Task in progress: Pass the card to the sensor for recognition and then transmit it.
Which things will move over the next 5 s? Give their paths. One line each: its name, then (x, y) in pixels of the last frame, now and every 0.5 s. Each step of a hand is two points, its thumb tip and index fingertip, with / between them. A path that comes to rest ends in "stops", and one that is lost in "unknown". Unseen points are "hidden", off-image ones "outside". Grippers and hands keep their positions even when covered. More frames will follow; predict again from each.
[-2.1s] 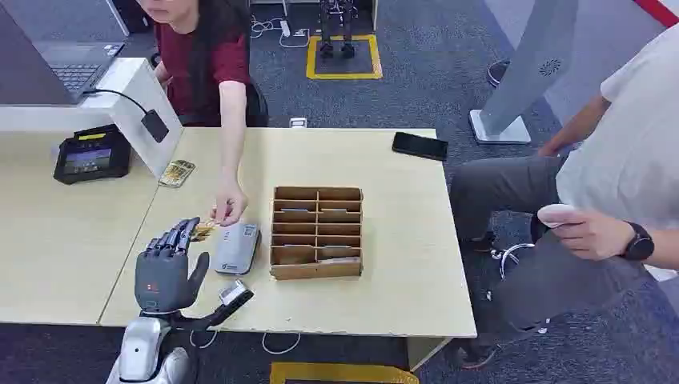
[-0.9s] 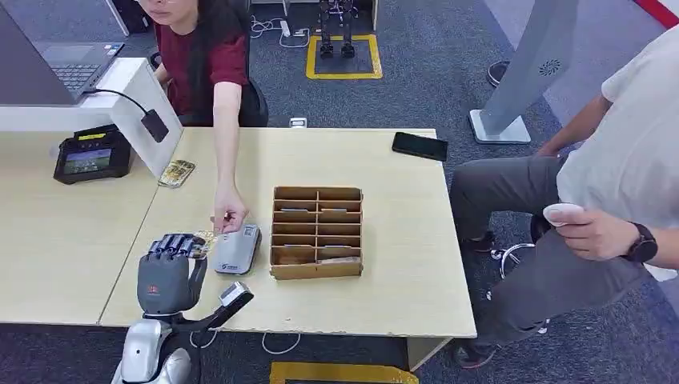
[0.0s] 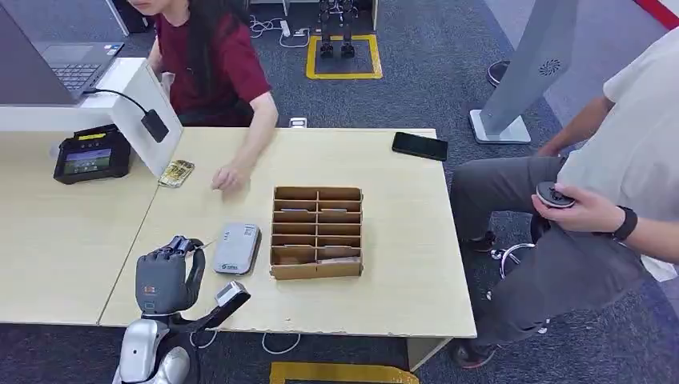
yellow picture card: (202, 246) (202, 246) (222, 246) (242, 247) (259, 247) stops
yellow picture card: (176, 173) (176, 173) (175, 172) (174, 171) (177, 173) (198, 185) (220, 198) (227, 228) (232, 241) (215, 230) (228, 239)
robot hand: (201, 250)/(199, 243) (198, 250)/(198, 243) (211, 250)/(196, 234) (223, 250)/(194, 225) (232, 250)/(192, 216) (231, 248)/(189, 207) (231, 247)/(187, 198) (232, 250)/(196, 196) (229, 261)/(195, 196) (209, 236)/(208, 227) (225, 244)/(215, 234)
human hand on the left: (215, 185)/(213, 188) (208, 182)/(207, 189) (195, 175)/(191, 187) (183, 168)/(176, 184) (178, 164)/(168, 183) (202, 175)/(192, 186) (226, 185)/(216, 189) (232, 210)/(226, 207) (232, 227)/(226, 223) (222, 226)/(217, 230) (244, 222)/(249, 230)
human hand on the right: (555, 187)/(533, 197) (557, 186)/(534, 196) (559, 187)/(536, 197) (561, 188)/(537, 198) (562, 188)/(539, 198) (561, 187)/(541, 194) (561, 185)/(543, 191) (560, 185)/(545, 191) (561, 188)/(545, 196) (564, 181)/(546, 190) (549, 189)/(530, 202)

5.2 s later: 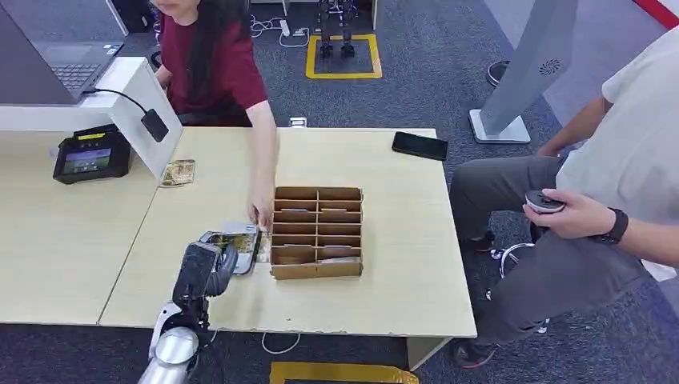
yellow picture card: (259, 247) (257, 205) (221, 158) (204, 150) (188, 162) (179, 171) (176, 173) hidden hidden hidden hidden
yellow picture card: (232, 243) (230, 238) (226, 223) (211, 236) (202, 243) (198, 249) (216, 245) (169, 186) (161, 166) (174, 153) (189, 142)
gray card reader: (237, 248) (237, 248) (237, 248) (237, 248) (246, 248) (252, 248) (257, 246) stops
white handheld controller: (546, 205) (501, 209) (489, 231) (491, 245) (498, 234) (513, 212) (538, 179) (525, 159) (500, 158) (477, 164) (461, 173)
robot hand: (231, 247)/(217, 237) (228, 241)/(217, 233) (221, 228)/(211, 217) (206, 236)/(196, 226) (199, 245)/(190, 235) (196, 251)/(187, 241) (213, 249)/(204, 239) (168, 192)/(153, 186) (167, 168)/(158, 159) (179, 156)/(175, 144) (187, 147)/(184, 135)
human hand on the left: (254, 221)/(262, 230) (257, 189)/(263, 193) (212, 156)/(211, 162) (184, 144)/(185, 153) (170, 148)/(172, 159) (170, 151)/(171, 166) (179, 156)/(173, 173) (174, 159)/(167, 182) (180, 164)/(176, 180) (195, 181)/(198, 193) (212, 196)/(222, 209)
human hand on the right: (543, 192)/(524, 207) (495, 195)/(483, 213) (482, 219)/(474, 238) (485, 234)/(478, 254) (491, 223)/(483, 241) (509, 198)/(494, 215) (538, 159)/(514, 176) (528, 145)/(507, 151) (503, 141)/(484, 144) (480, 146)/(461, 151) (463, 159)/(444, 164)

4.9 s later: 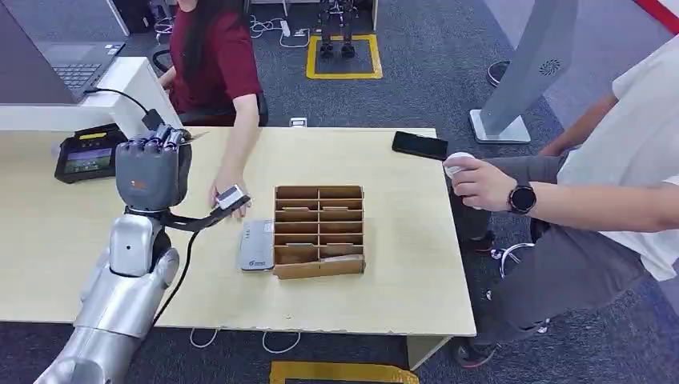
yellow picture card: (188, 140) (195, 148) (203, 156) (209, 166) hidden (168, 175) stops
white handheld controller: (462, 172) (460, 178) (460, 182) (463, 186) (541, 177) (632, 160) (627, 163) (596, 170) (586, 171) (577, 172) (569, 169)
robot hand: (186, 145)/(182, 134) (193, 153)/(191, 142) (199, 161)/(198, 150) (204, 171)/(204, 154) (211, 188)/(205, 146) (231, 232)/(216, 172) (261, 295)/(245, 226) (278, 317)/(269, 247) (287, 314)/(284, 249) (295, 310)/(298, 251) (299, 302)/(300, 243)
human hand on the left: (212, 202)/(224, 215) (210, 174)/(214, 185) (210, 154)/(206, 161) (213, 163)/(209, 170) (194, 169)/(190, 180) (172, 173)/(167, 187) (163, 177)/(157, 191) (162, 177)/(158, 190) (162, 175)/(159, 186) (161, 173)/(160, 181) (163, 170)/(160, 178)
human hand on the right: (464, 157)/(445, 162) (462, 165)/(443, 171) (462, 171)/(442, 178) (465, 176)/(446, 182) (550, 167)/(520, 170) (638, 148)/(608, 150) (626, 151)/(604, 153) (594, 161)/(573, 162) (584, 161)/(564, 164) (575, 162)/(555, 165) (568, 159)/(547, 163)

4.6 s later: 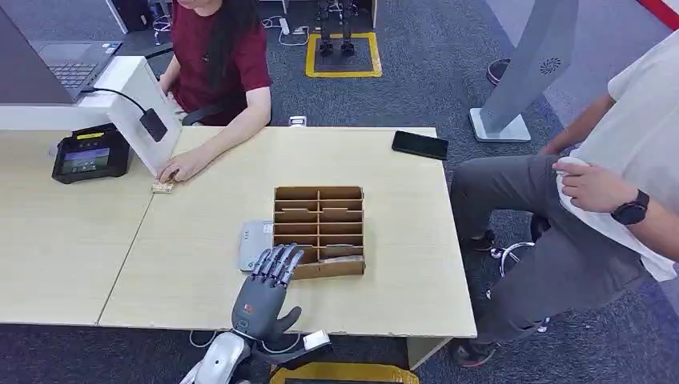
white handheld controller: (575, 172) (567, 168) (559, 165) (552, 161) (550, 165) (547, 170) (545, 174) stops
robot hand: (297, 310)/(301, 251) (300, 300)/(300, 241) (302, 291)/(299, 230) (304, 281)/(298, 220) (301, 279)/(296, 219) (297, 278)/(295, 217) (293, 276)/(293, 216) (294, 278)/(294, 220) (295, 280)/(295, 223) (294, 274)/(295, 232) (292, 267)/(294, 240)
human hand on the left: (161, 173)/(160, 180) (164, 169)/(161, 177) (166, 164)/(161, 175) stops
human hand on the right: (573, 162)/(553, 165) (567, 159)/(546, 162) (560, 155)/(539, 159) (554, 152)/(533, 156) (552, 156)/(531, 161) (550, 159)/(529, 165) (548, 163)/(527, 170) (549, 164)/(528, 171) stops

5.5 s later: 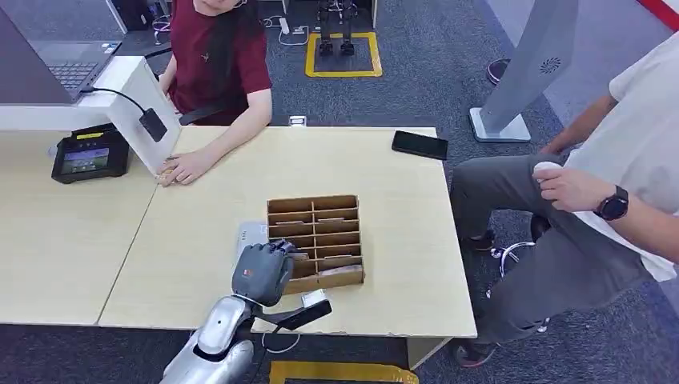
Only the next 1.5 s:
tan printed card: (296, 257) (279, 233) (197, 131) (106, 40)
white handheld controller: (548, 176) hidden (672, 101) (611, 150)
robot hand: (291, 261)/(294, 249) (272, 232)/(274, 221) (182, 125)/(179, 108) (83, 31)/(72, 18)
human hand on the left: (168, 161)/(158, 174) (168, 161)/(159, 173) (168, 159)/(160, 171) (176, 153)/(170, 167)
human hand on the right: (554, 167)/(534, 174) outside (672, 93)/(675, 122) (619, 137)/(602, 161)

